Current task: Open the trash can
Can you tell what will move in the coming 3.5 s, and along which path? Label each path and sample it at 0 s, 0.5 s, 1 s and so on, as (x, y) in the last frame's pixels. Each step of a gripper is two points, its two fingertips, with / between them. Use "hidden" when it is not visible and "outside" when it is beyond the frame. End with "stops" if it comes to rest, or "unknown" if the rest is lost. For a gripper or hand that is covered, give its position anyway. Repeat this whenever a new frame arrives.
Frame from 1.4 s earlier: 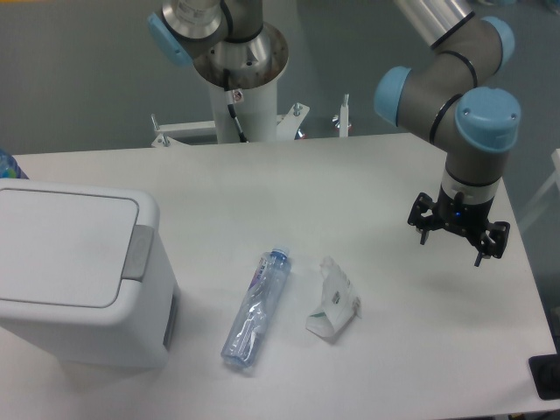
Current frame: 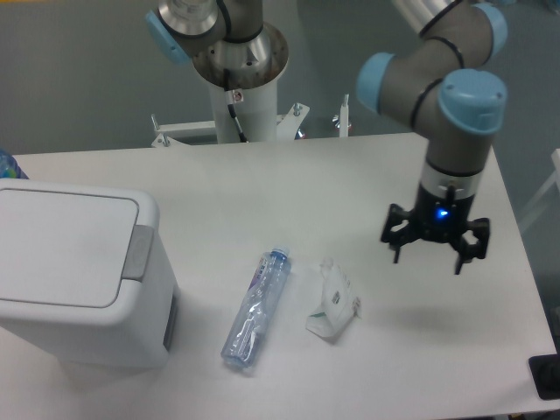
white trash can lid: (61, 247) (61, 247) (61, 247) (61, 247) (60, 245) (52, 239) (31, 230) (10, 222)
gripper: (458, 269)/(401, 259) (389, 284)/(329, 279) (308, 271)/(241, 267) (229, 272)/(161, 263) (208, 268)/(141, 257) (208, 267)/(142, 256) (236, 264)/(167, 256) (374, 264)/(310, 264)

